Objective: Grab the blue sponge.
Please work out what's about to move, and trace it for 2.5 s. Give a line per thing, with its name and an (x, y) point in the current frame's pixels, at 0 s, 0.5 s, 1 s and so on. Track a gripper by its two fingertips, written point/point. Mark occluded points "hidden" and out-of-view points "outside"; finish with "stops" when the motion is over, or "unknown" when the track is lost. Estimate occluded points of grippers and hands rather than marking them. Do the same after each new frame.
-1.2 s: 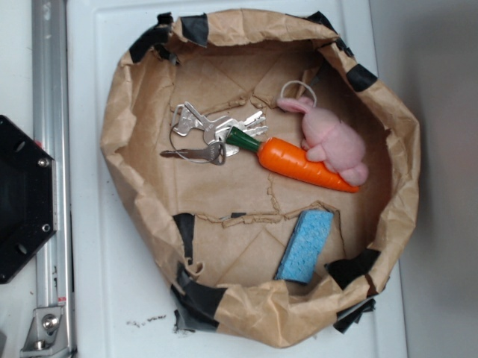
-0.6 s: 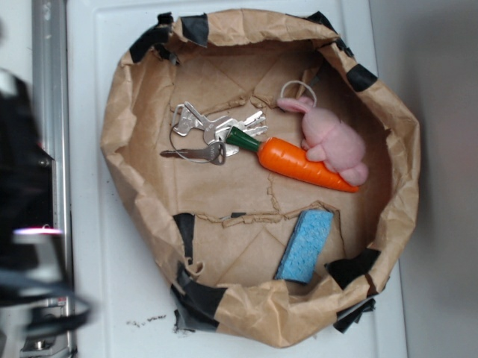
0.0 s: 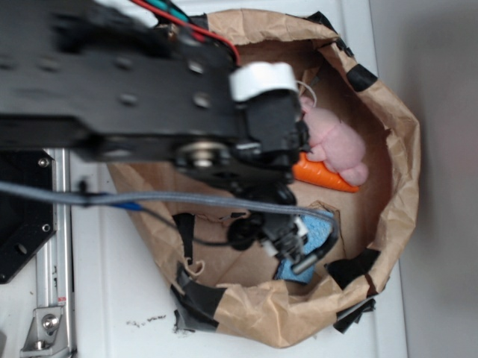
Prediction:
blue sponge: (304, 246) (303, 246) (299, 245) (294, 243) hidden hidden
black robot gripper: (285, 249)/(228, 153) (305, 273)/(253, 183) (319, 282)/(270, 208) (320, 268)/(275, 223) (295, 245)/(272, 216) (261, 227)/(250, 186)

